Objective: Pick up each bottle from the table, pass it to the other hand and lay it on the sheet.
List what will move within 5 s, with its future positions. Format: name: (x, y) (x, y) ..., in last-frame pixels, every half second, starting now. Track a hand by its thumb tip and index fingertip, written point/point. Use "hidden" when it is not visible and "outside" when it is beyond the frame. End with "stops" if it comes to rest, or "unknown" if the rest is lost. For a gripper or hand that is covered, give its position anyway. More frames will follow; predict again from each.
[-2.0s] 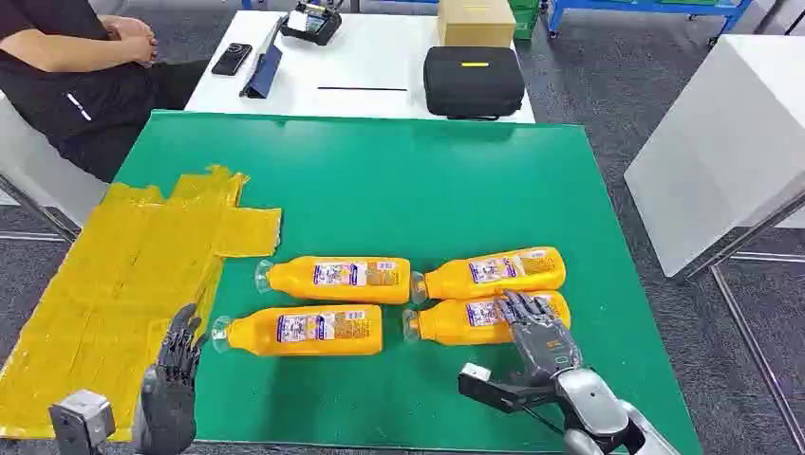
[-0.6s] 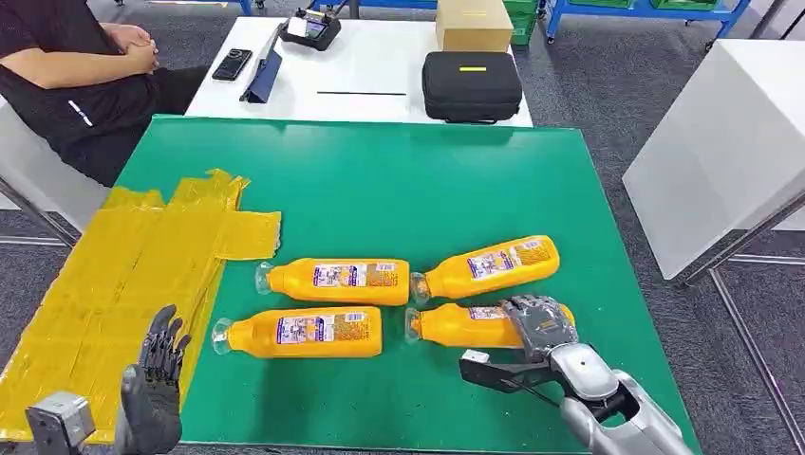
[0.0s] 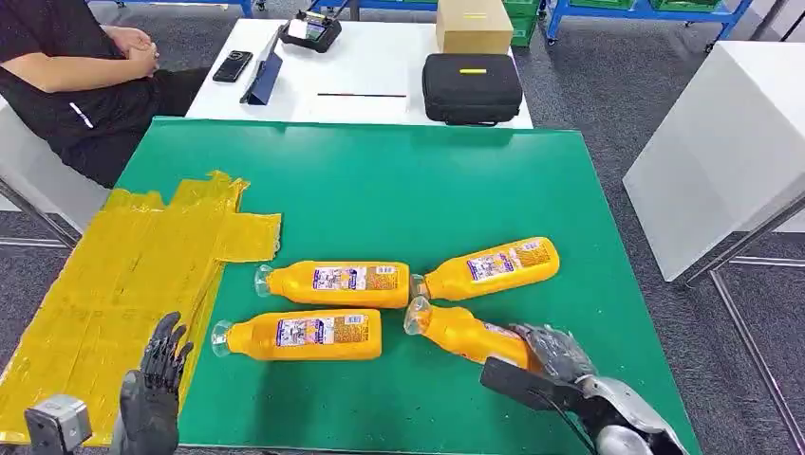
orange detergent bottle: (484, 341) (576, 339) (490, 279) (404, 218) (320, 206) (260, 238) (234, 234) (231, 245) (235, 250) (241, 268) (220, 269)
left robot hand: (131, 376)/(175, 314) (116, 395)/(160, 333) (167, 365)/(176, 293) (218, 336)/(192, 253) (246, 315)/(205, 234) (258, 300)/(213, 240) (264, 284)/(211, 240) (263, 280)/(213, 249) (263, 268)/(220, 252) (264, 285)/(225, 260) (240, 284)/(192, 255)
right robot hand: (516, 373)/(509, 326) (606, 383)/(600, 331) (510, 333)/(519, 278) (413, 282)/(437, 226) (342, 273)/(360, 214) (301, 286)/(298, 232) (274, 282)/(281, 229) (263, 294)/(271, 243) (261, 300)/(274, 248) (272, 326)/(294, 254) (288, 333)/(317, 260)
human hand (person's right) on the left: (153, 47)/(160, 59) (150, 44)/(155, 57) (156, 50)/(162, 62) (162, 56)/(168, 68) (168, 61)/(175, 69) (175, 83)/(185, 77) (174, 83)/(185, 79) (172, 91)/(185, 87) (170, 92)/(183, 87) (171, 92)/(184, 85) (180, 85)/(191, 92)
human hand (person's left) on the right: (142, 38)/(156, 49) (138, 35)/(151, 45) (143, 43)/(156, 52) (148, 50)/(161, 58) (153, 55)/(167, 62) (163, 75)/(175, 83) (163, 75)/(176, 84) (163, 82)/(176, 89) (163, 82)/(175, 90) (163, 82)/(176, 89) (174, 78)/(187, 87)

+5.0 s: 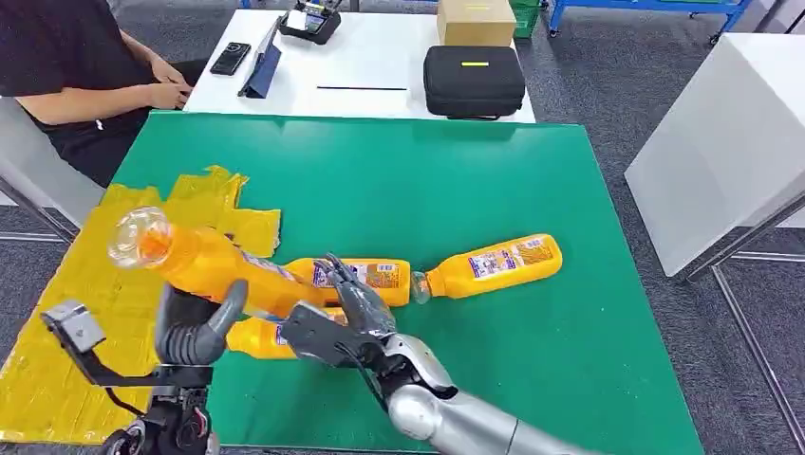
orange detergent bottle: (220, 269) (191, 274) (183, 268) (197, 247) (226, 217) (216, 181) (215, 151) (210, 80) stops
left robot hand: (240, 284)/(192, 255) (224, 298)/(179, 239) (222, 292)/(199, 232) (223, 290)/(205, 222) (226, 292)/(200, 211) (225, 278)/(215, 234) (205, 270)/(213, 233) (85, 279)/(129, 217) (73, 278)/(121, 213) (72, 271)/(124, 207) (69, 258)/(126, 196)
right robot hand: (288, 333)/(317, 260) (351, 363)/(369, 278) (363, 379)/(362, 302) (368, 388)/(360, 314) (367, 393)/(360, 318) (357, 398)/(369, 314) (350, 400)/(367, 302) (316, 334)/(329, 249) (315, 339)/(313, 256) (321, 345)/(314, 268) (320, 360)/(318, 293)
human hand (person's right) on the left: (180, 85)/(191, 92) outside (179, 77)/(190, 89) (177, 80)/(189, 92) (174, 85)/(186, 97) (161, 85)/(171, 101) (184, 138)/(196, 152) (208, 107)/(225, 117) (163, 97)/(173, 107) (154, 120)/(164, 128) (156, 120)/(166, 127)
human hand (person's left) on the right: (174, 78)/(187, 87) (184, 88)/(191, 99) (176, 78)/(188, 89) (171, 76)/(185, 87) (169, 79)/(182, 92) (171, 90)/(181, 103) (175, 94)/(182, 106) (177, 92)/(186, 104) (176, 89)/(185, 101) (177, 94)/(185, 105) (173, 96)/(183, 106)

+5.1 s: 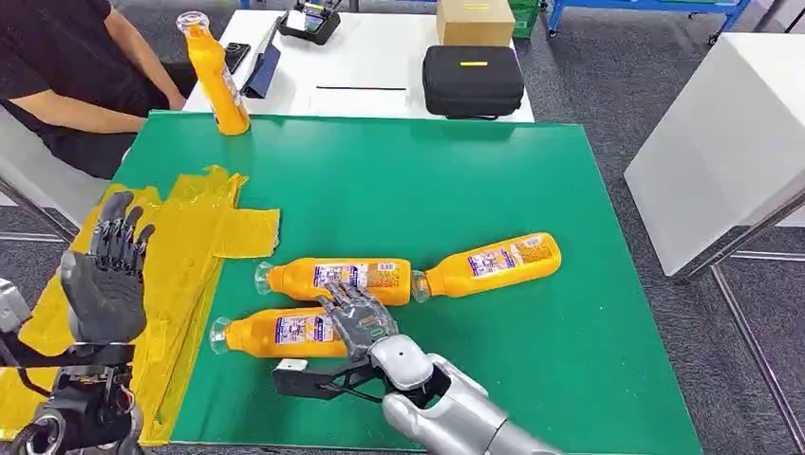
orange detergent bottle: (301, 333) (298, 334) (295, 335) (305, 320) (333, 280) (355, 245) (343, 233) (296, 251) (251, 287) (232, 309) (218, 313)
left robot hand: (68, 255)/(127, 194) (79, 247)/(136, 188) (89, 240)/(145, 183) (111, 247)/(152, 191) (149, 277)/(153, 219) (192, 306)/(168, 243) (241, 325)/(220, 247) (245, 318)/(220, 245) (238, 309)/(204, 250) (229, 313)/(212, 234) (217, 312)/(203, 247)
right robot hand: (320, 363)/(318, 298) (323, 362)/(320, 302) (326, 361)/(322, 306) (338, 354)/(338, 299) (364, 338)/(374, 278) (383, 322)/(402, 257) (372, 314)/(391, 242) (337, 327)/(351, 252) (309, 351)/(312, 266) (297, 365)/(295, 281) (291, 368)/(284, 284)
human hand (person's right) on the left: (156, 119)/(166, 127) (155, 121)/(166, 128) (154, 123)/(165, 130) (154, 124)/(165, 130) (154, 121)/(166, 128) (155, 119)/(166, 127) (155, 118)/(168, 123) (150, 93)/(167, 90) (122, 4)/(133, 11) (117, 1)/(120, 5) (75, 2)/(56, 5)
human hand (person's left) on the right: (172, 97)/(182, 107) (146, 61)/(148, 67) (119, 26)/(114, 28) (103, 5)/(93, 4) outside outside outside outside (64, 6)/(45, 2) (82, 5)/(68, 1) (96, 13)/(80, 5)

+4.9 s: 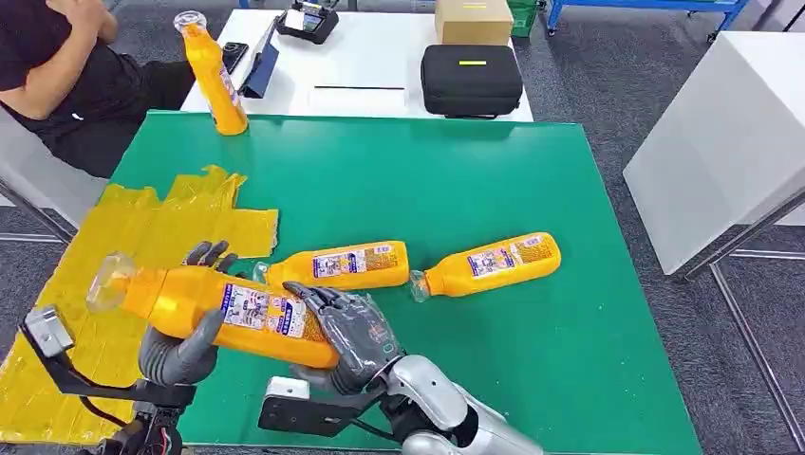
orange detergent bottle: (220, 313) (211, 312) (158, 303) (105, 293) (132, 319) (163, 328) (229, 277) (225, 282) (192, 267) (121, 207) (102, 115)
left robot hand: (219, 313)/(206, 244) (209, 308)/(189, 261) (176, 320)/(162, 259) (143, 332)/(136, 257) (174, 342)/(173, 284) (216, 351)/(191, 287) (228, 351)/(197, 288) (210, 332)/(169, 264) (47, 329)/(80, 261) (4, 342)/(58, 265) (5, 336)/(63, 258)
right robot hand: (292, 368)/(286, 284) (286, 366)/(278, 283) (326, 353)/(334, 266) (366, 341)/(390, 249) (377, 335)/(395, 244) (374, 334)/(390, 245) (371, 342)/(386, 254) (375, 341)/(398, 255) (474, 325)/(510, 246) (552, 316)/(586, 240) (541, 305)/(569, 231)
human hand (person's right) on the left: (76, 1)/(57, 3) (74, 6)/(54, 14) (79, 4)/(75, 9) (84, 2)/(96, 5) (69, 5)/(49, 7) (53, 4)/(31, 1) (88, 9)/(109, 19) (156, 134)/(174, 147) (171, 225)/(172, 238) (119, 187)/(105, 224) (110, 143)/(124, 161)
human hand (person's left) on the right: (92, 11)/(77, 4) (111, 19)/(94, 9) (109, 15)/(94, 7) (107, 12)/(93, 4) (98, 9)/(81, 3) (91, 8)/(76, 1) (81, 15)/(55, 28) (112, 79)/(118, 92) (127, 92)/(135, 105) (137, 93)/(144, 103) (171, 100)/(181, 108)

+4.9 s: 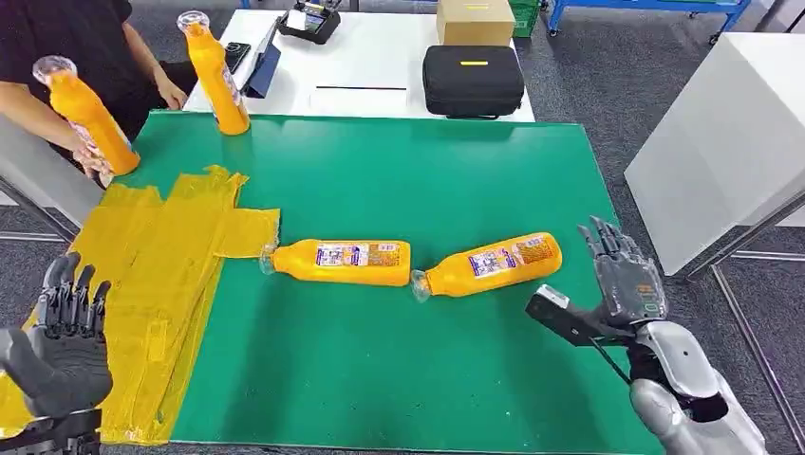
orange detergent bottle: (91, 122) (146, 85) (175, 82) stops
left robot hand: (4, 337)/(62, 258) (11, 331)/(69, 258) (16, 337)/(72, 266) (17, 338)/(74, 269) (15, 337)/(73, 268) (12, 335)/(71, 266) (16, 329)/(75, 261) (11, 324)/(74, 257) (5, 318)/(71, 251) stops
right robot hand: (548, 302)/(580, 227) (513, 318)/(525, 244) (513, 318)/(504, 248) (514, 306)/(505, 238) (519, 306)/(516, 240) (519, 302)/(515, 240) (519, 292)/(515, 229) (531, 286)/(526, 234) (537, 284)/(530, 238) (529, 285)/(517, 238) (523, 286)/(508, 242)
human hand (person's right) on the left: (98, 148)/(111, 167) (156, 123)/(176, 134) (176, 117)/(195, 130) (157, 119)/(170, 127) outside outside outside outside outside outside outside

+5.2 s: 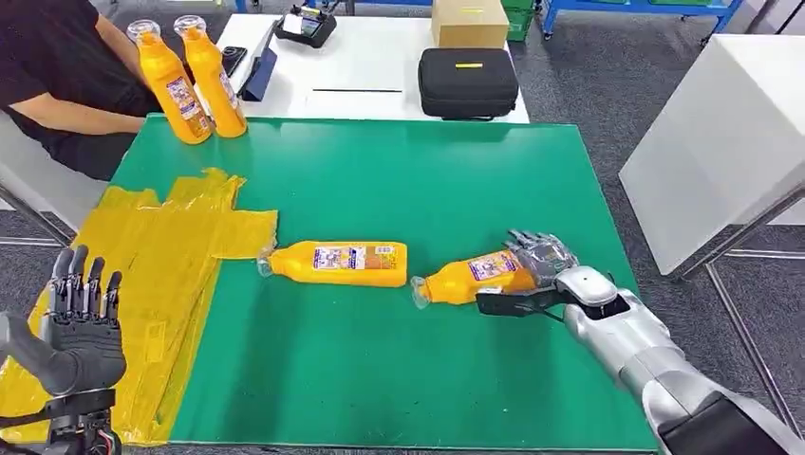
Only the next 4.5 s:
orange detergent bottle: (488, 273) (514, 281) (540, 288) (473, 238) (370, 215) (258, 236) (178, 276) (177, 290) (179, 302) (107, 312)
left robot hand: (1, 318)/(67, 250) (44, 320)/(85, 255) (86, 322)/(103, 260) (160, 327)/(137, 261) (211, 323)/(177, 246) (228, 308)/(191, 227) (219, 301)/(185, 228) (214, 311)/(184, 249) (218, 321)/(186, 270) (169, 321)/(78, 289)
right robot hand: (521, 287)/(506, 244) (521, 317)/(526, 267) (522, 347)/(545, 290) (469, 309)/(506, 254) (385, 296)/(409, 230) (301, 304)/(314, 239) (244, 323)/(248, 265) (236, 333)/(237, 276) (239, 341)/(234, 280) (351, 307)/(362, 239)

